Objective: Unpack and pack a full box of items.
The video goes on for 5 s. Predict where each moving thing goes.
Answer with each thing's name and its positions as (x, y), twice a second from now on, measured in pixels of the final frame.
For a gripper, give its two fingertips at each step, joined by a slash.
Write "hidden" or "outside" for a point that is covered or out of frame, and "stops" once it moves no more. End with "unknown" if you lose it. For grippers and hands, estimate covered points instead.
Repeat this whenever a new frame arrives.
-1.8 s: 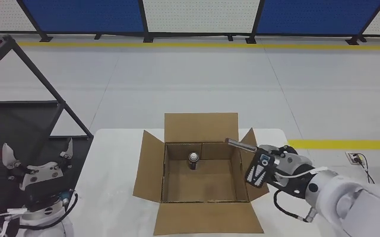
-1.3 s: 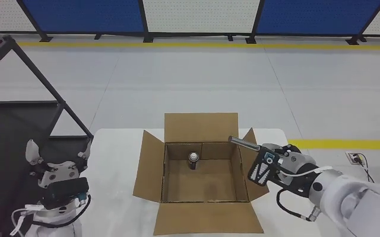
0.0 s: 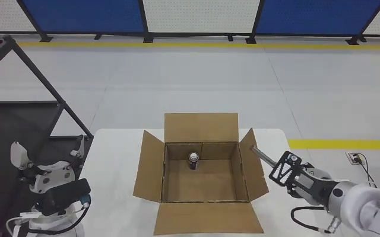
metal rod with black band: (280, 169) (280, 176) (281, 185) (281, 196) (281, 200) (280, 200) (280, 201) (280, 201) stops
right gripper: (277, 171)/(282, 166) (277, 178)/(283, 173) (277, 186)/(283, 182) (277, 195)/(283, 192) (278, 198)/(284, 196) (277, 199)/(283, 197) (277, 199)/(283, 198) (277, 200)/(283, 198) (276, 201)/(282, 199) (275, 201)/(283, 199) (275, 193)/(294, 192)

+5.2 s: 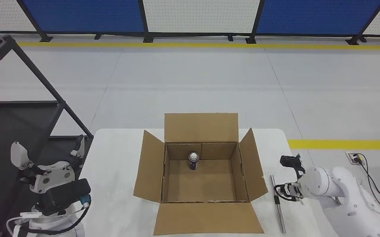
blue spray can: (193, 161) (193, 161) (193, 161) (193, 161) (193, 161) (193, 161) (193, 161) (193, 161) (193, 161) (194, 160) (211, 149)
left gripper: (16, 142)/(83, 136) (2, 146)/(73, 136) (0, 151)/(58, 139) (1, 146)/(60, 137) (2, 140)/(67, 136) (0, 141)/(66, 137) (0, 140)/(67, 136) (0, 149)/(62, 138) (0, 149)/(62, 138) (0, 150)/(63, 139) (8, 145)/(72, 138)
right gripper: (275, 191)/(298, 190) (298, 167)/(335, 160) (279, 176)/(318, 155) (253, 176)/(287, 154) (209, 171)/(237, 153) (191, 174)/(214, 157) (179, 178)/(201, 161) (178, 168)/(200, 157) (180, 164)/(202, 156) (188, 162)/(199, 158) (202, 152)/(217, 147)

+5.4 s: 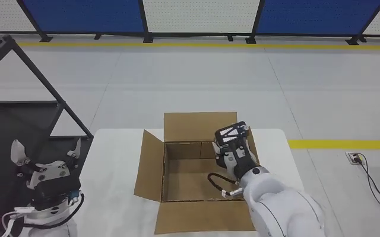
blue spray can: (227, 138) (280, 141) (299, 172) (288, 183) (274, 191) (272, 193) stops
left gripper: (15, 140)/(80, 138) (26, 139)/(86, 138) (41, 136)/(97, 137) (43, 137)/(98, 138) (43, 137)/(98, 138) (43, 137)/(98, 138) (43, 137)/(98, 138) (43, 137)/(98, 138) (43, 137)/(98, 138) (45, 139)/(101, 141) (48, 145)/(108, 151)
right gripper: (214, 143)/(233, 136) (271, 142)/(286, 136) (292, 176)/(304, 167) (282, 186)/(293, 179) (269, 195)/(280, 188) (266, 197)/(277, 190) (265, 198)/(276, 191) (263, 197)/(280, 190) (269, 190)/(299, 182) (280, 185)/(314, 168) (268, 205)/(292, 166)

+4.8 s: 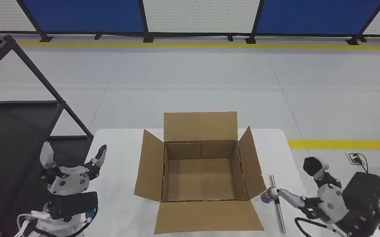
blue spray can: (270, 195) (270, 195) (270, 195) (270, 195) (270, 195) (270, 195) (270, 195) (279, 189) (295, 180) (311, 170) (293, 160)
left gripper: (47, 142)/(106, 145) (50, 151)/(110, 161) (40, 145)/(103, 154) (31, 140)/(96, 147) (26, 138)/(92, 144) (25, 138)/(92, 145) (24, 138)/(91, 146) (22, 141)/(89, 147) (18, 145)/(85, 149) (15, 149)/(81, 151) (15, 152)/(81, 154)
right gripper: (278, 190)/(308, 161) (254, 226)/(269, 173) (264, 222)/(282, 181) (275, 218)/(295, 189) (276, 213)/(295, 191) (269, 208)/(287, 189) (263, 203)/(279, 188) (269, 195)/(285, 181) (285, 185)/(301, 170) (300, 175)/(318, 160) (283, 166)/(299, 149)

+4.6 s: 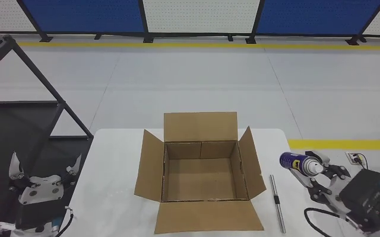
blue spray can: (300, 164) (288, 161) (258, 165) (211, 170) (192, 170) (190, 165) (189, 165) (189, 168) (191, 170) stops
left gripper: (14, 152)/(81, 154) (18, 152)/(82, 154) (24, 152)/(87, 155) (10, 160)/(78, 160) (5, 163)/(74, 161) stops
right gripper: (290, 169)/(308, 152) (278, 167)/(294, 149) (249, 172)/(262, 153) (202, 178)/(212, 159) (184, 177)/(192, 158) (181, 170)/(191, 156) (181, 169)/(191, 158) (181, 172)/(193, 161) (182, 173)/(195, 163) (183, 173)/(196, 164) (178, 176)/(197, 150)

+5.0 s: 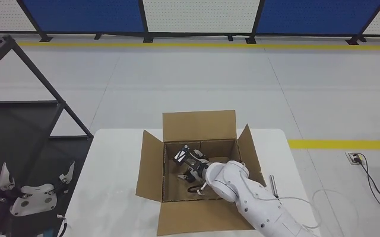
right gripper: (178, 176)/(197, 150) (202, 165)/(231, 135) (242, 156)/(281, 133) (273, 163)/(314, 154) (282, 167)/(323, 163) (284, 183)/(320, 178) (283, 196)/(312, 185) (277, 200)/(306, 187) (275, 200)/(297, 193) (274, 200)/(290, 196) (274, 200)/(285, 197)

